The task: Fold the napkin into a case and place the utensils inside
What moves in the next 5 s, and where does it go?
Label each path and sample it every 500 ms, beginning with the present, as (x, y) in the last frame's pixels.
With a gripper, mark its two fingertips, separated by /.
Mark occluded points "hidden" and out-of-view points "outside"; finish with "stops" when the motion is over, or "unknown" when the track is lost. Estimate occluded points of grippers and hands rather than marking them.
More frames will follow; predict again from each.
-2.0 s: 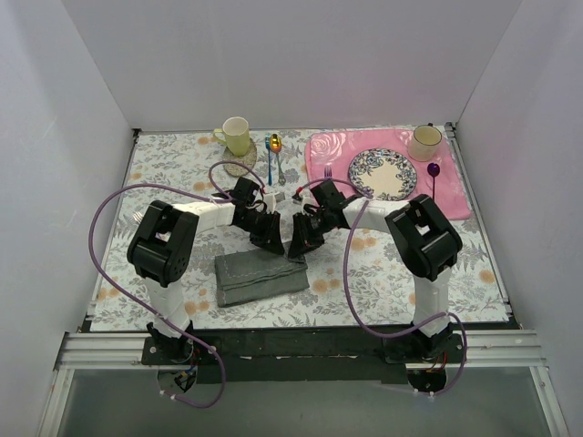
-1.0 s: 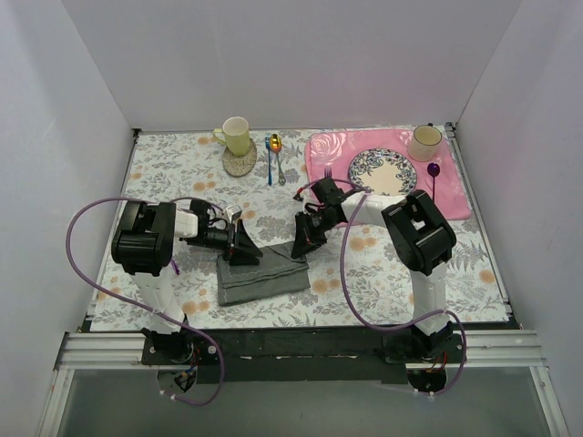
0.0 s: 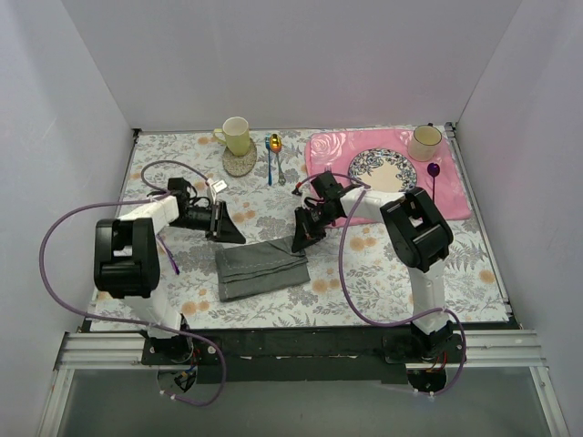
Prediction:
robot's left gripper: (245, 242)/(247, 241) (286, 241)/(287, 241) (286, 246)/(287, 245) (286, 246)/(287, 245) (286, 246)/(287, 245) (285, 246)/(287, 245) (260, 229)/(262, 229) (241, 252)/(244, 250) (253, 260)/(257, 275) (242, 281)/(241, 299) (250, 282)/(250, 295)
robot's right gripper: (293, 250)/(294, 250) (295, 251)/(295, 251) (285, 231)/(287, 231) (294, 255)/(295, 256) (291, 244)/(295, 245) (297, 261)/(300, 262) (298, 261)/(300, 262) (297, 260)/(299, 261) (287, 248)/(289, 248) (287, 253)/(290, 253) (289, 257)/(291, 257)

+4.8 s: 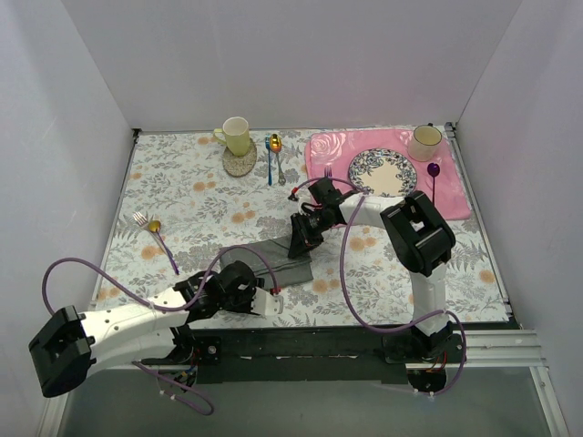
robot's left gripper: (248, 284)/(247, 298) (257, 278)/(257, 289) (259, 287)/(259, 291) (255, 278)/(257, 285) (261, 289)/(262, 303) (262, 287)/(262, 290) (261, 277)/(262, 280) (257, 266)/(258, 268) stops
robot's right gripper: (289, 257)/(291, 256) (289, 257)/(291, 257) (289, 257)/(290, 257) (289, 258)/(290, 258) (289, 258)/(290, 258) (289, 258)/(290, 258) (289, 258)/(290, 258) (289, 258)/(291, 258) (285, 258)/(291, 257) (283, 256)/(295, 253) (287, 256)/(295, 245)

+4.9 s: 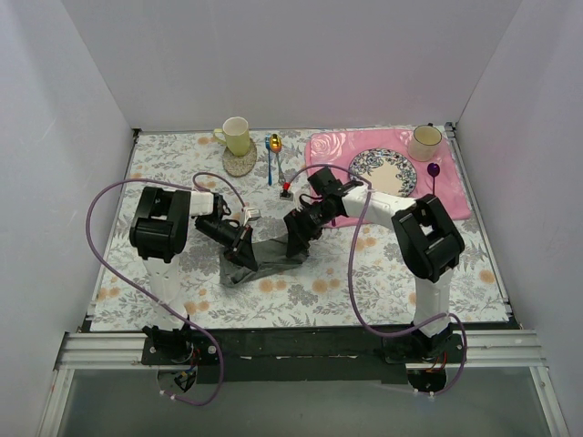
robot's left gripper: (256, 270)/(257, 270) (256, 270)/(257, 270) (255, 270)/(256, 269) (252, 267)/(257, 264) (239, 239)/(248, 255) (268, 249)/(273, 272) (271, 257)/(274, 270) (272, 262)/(273, 265) (272, 272)/(273, 274) (273, 273)/(273, 275) (279, 260)/(279, 262)
robot's right gripper: (286, 256)/(295, 246) (285, 267)/(288, 250) (286, 265)/(287, 255) (286, 262)/(286, 262) (286, 263)/(286, 263) (286, 262)/(286, 262) (287, 261)/(287, 261) (286, 261)/(286, 261) (284, 251)/(286, 248) (285, 240)/(287, 238) (290, 250)/(291, 249)

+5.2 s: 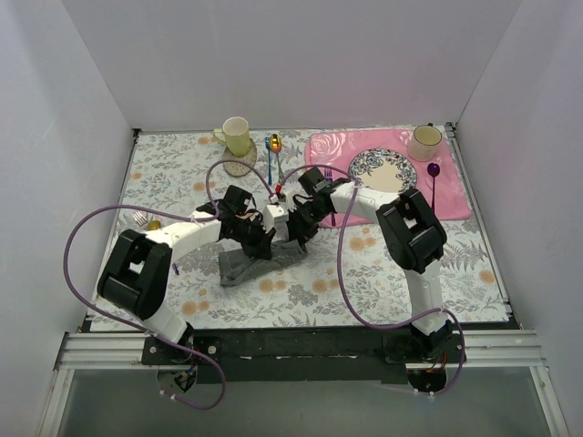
robot's left gripper: (271, 256)/(272, 257) (266, 260)/(267, 261) (266, 262)/(267, 263) (266, 262)/(267, 263) (266, 261)/(267, 263) (265, 255)/(271, 261) (269, 248)/(276, 255) (274, 259)/(275, 260) (277, 268)/(278, 269) (280, 273)/(281, 275) (281, 274)/(282, 276)
robot's right gripper: (290, 250)/(291, 249) (290, 246)/(291, 244) (286, 238)/(290, 232) (283, 250)/(290, 238) (286, 253)/(287, 252) (287, 254)/(287, 254) (286, 253)/(286, 253) (286, 255)/(287, 253) (297, 244)/(300, 240) (299, 257)/(305, 251) (300, 261)/(306, 257)

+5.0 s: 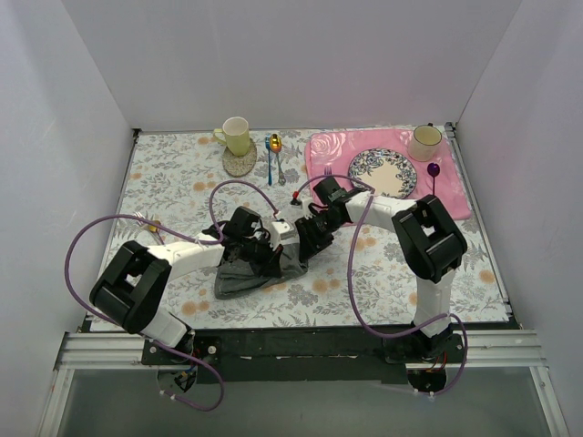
robot's right gripper: (300, 260)/(306, 257) (303, 257)/(305, 256) (304, 255)/(307, 253) (297, 241)/(300, 237) (287, 255)/(289, 249) (288, 255)/(291, 247) (291, 252)/(291, 252) (290, 253)/(292, 247) (292, 251)/(292, 248) (291, 249)/(291, 249) (290, 245)/(290, 245)

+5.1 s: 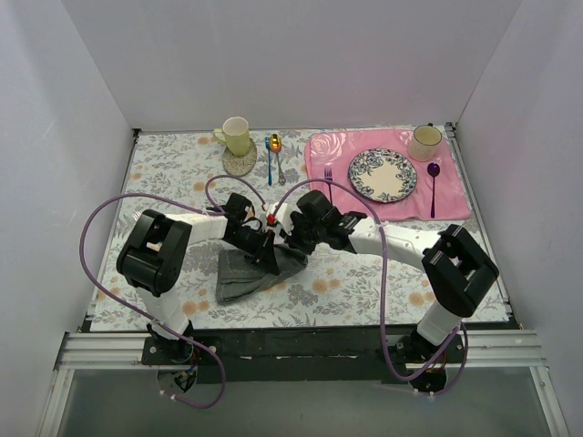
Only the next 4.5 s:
robot's left gripper: (278, 272)/(279, 273) (278, 272)/(279, 273) (279, 270)/(280, 271) (279, 263)/(280, 264) (276, 259)/(276, 259) (276, 255)/(277, 256) stops
robot's right gripper: (290, 245)/(290, 245) (288, 253)/(290, 245) (290, 247)/(290, 247) (290, 246)/(290, 246) (289, 246)/(289, 246) (288, 247)/(288, 247) (288, 246)/(288, 246) (288, 237)/(288, 237) (287, 241)/(287, 241) (281, 245)/(287, 228)

